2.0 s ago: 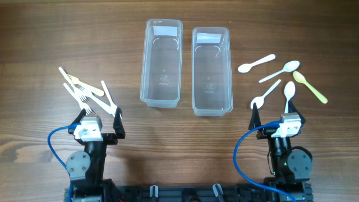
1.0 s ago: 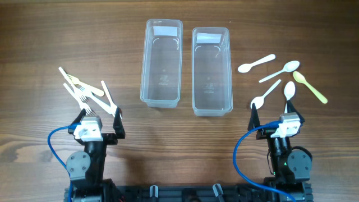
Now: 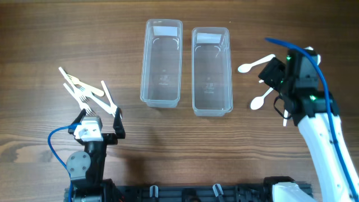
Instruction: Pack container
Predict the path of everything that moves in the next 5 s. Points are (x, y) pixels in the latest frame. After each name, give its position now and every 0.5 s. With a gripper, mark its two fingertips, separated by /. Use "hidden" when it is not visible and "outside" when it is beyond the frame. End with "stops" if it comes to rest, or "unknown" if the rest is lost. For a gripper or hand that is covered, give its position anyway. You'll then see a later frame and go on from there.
white plastic spoon: (265, 95) (265, 95) (265, 95) (269, 99) (240, 85) (218, 84) (217, 89) stops
white plastic spoon: (288, 102) (288, 102) (288, 102) (288, 102) (288, 102) (288, 102) (288, 102) (288, 101) (284, 94) (257, 72) (208, 84)
robot's right gripper: (268, 65)/(290, 80) (265, 81)/(279, 96) (259, 78)/(271, 95) (267, 91)/(267, 91) (256, 60)/(257, 61) (213, 73)/(237, 73) (296, 82)/(322, 94) (283, 93)/(298, 99) (286, 99)/(286, 100) (249, 68)/(250, 68) (222, 69)/(243, 67)

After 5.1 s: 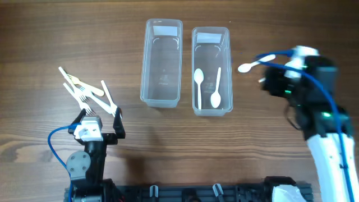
white plastic spoon: (282, 71) (282, 71) (282, 71) (282, 72) (283, 75) (284, 76) (285, 79) (287, 83) (287, 83) (288, 83) (273, 73)
robot's right gripper: (259, 68)/(283, 71) (290, 69)/(300, 88) (277, 53)/(285, 72) (266, 52)/(275, 68) (264, 65)/(277, 81) (276, 72)/(289, 89) (276, 73)/(287, 87) (285, 86)/(285, 86) (288, 69)/(300, 81) (280, 79)/(291, 90) (285, 86)/(286, 86)

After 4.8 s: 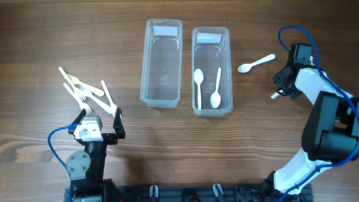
white plastic spoon: (289, 84) (250, 55) (220, 75) (215, 81) stops
yellow plastic spoon: hidden (310, 93) (310, 93) (310, 93) (310, 93) (310, 94) (307, 100) (303, 107) (304, 116) (305, 120) (305, 120)
robot's right gripper: (286, 85)/(287, 86) (260, 52)/(261, 52) (209, 64)/(231, 63) (322, 65)/(337, 88) (316, 73)/(315, 98) (321, 59)/(323, 85) (314, 74)/(317, 98) (292, 72)/(296, 96) (280, 93)/(290, 115) (285, 85)/(300, 107) (316, 90)/(324, 117)

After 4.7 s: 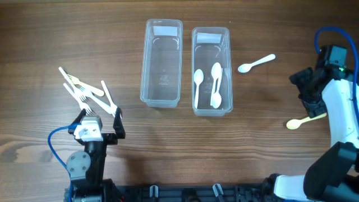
yellow plastic spoon: (305, 121) (305, 120) (305, 119) (294, 114) (237, 93) (204, 81) stops
white spoon with wide handle: (256, 63) (256, 63) (256, 63) (256, 63) (256, 63) (256, 63) (256, 63) (256, 63) (258, 65) (260, 67) (262, 69)
robot's right gripper: (297, 83)/(310, 108) (305, 99)/(315, 123) (301, 113)/(304, 122) (298, 118)/(299, 119) (225, 63)/(225, 63) (225, 48)/(242, 52) (254, 29)/(267, 46) (233, 44)/(243, 58) (244, 54)/(255, 71) (239, 45)/(252, 59) (239, 59)/(251, 74)

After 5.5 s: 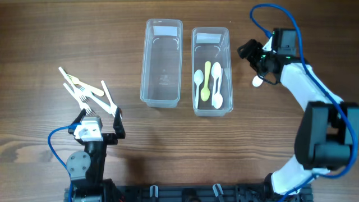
white spoon with wide handle: (264, 71) (264, 71) (264, 71) (265, 71) (269, 69) (267, 60) (213, 84) (211, 92) stops
robot's left gripper: (85, 109)/(116, 109) (85, 109)/(116, 109) (85, 109)/(116, 109) (85, 109)/(116, 109) (85, 109)/(116, 109) (85, 109)/(116, 109) (85, 109)/(116, 109) (85, 109)/(116, 109) (85, 109)/(116, 109) (93, 102)/(125, 108) (60, 75)/(96, 70)
robot's right gripper: (240, 50)/(252, 61) (265, 57)/(278, 70) (258, 70)/(271, 79) (259, 67)/(270, 74) (264, 70)/(267, 72) (266, 43)/(269, 44) (211, 58)/(227, 58) (267, 47)/(296, 55) (270, 48)/(298, 56) stops

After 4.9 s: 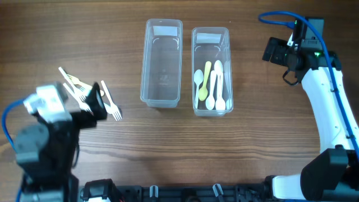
white plastic fork: (112, 102) (112, 102) (112, 102) (112, 102) (113, 101) (115, 84) (123, 59) (147, 75) (156, 81) stops
white fork with wide handle: (96, 100) (96, 100) (96, 100) (96, 100) (93, 103) (89, 107) stops
robot's left gripper: (58, 88)/(95, 83) (85, 84)/(110, 71) (94, 97)/(114, 79) (102, 103)/(124, 89) (108, 102)/(124, 94) (116, 101)/(116, 101) (145, 62)/(145, 62) (103, 71)/(125, 63) (59, 94)/(74, 75) (74, 87)/(85, 73) (79, 88)/(88, 77)

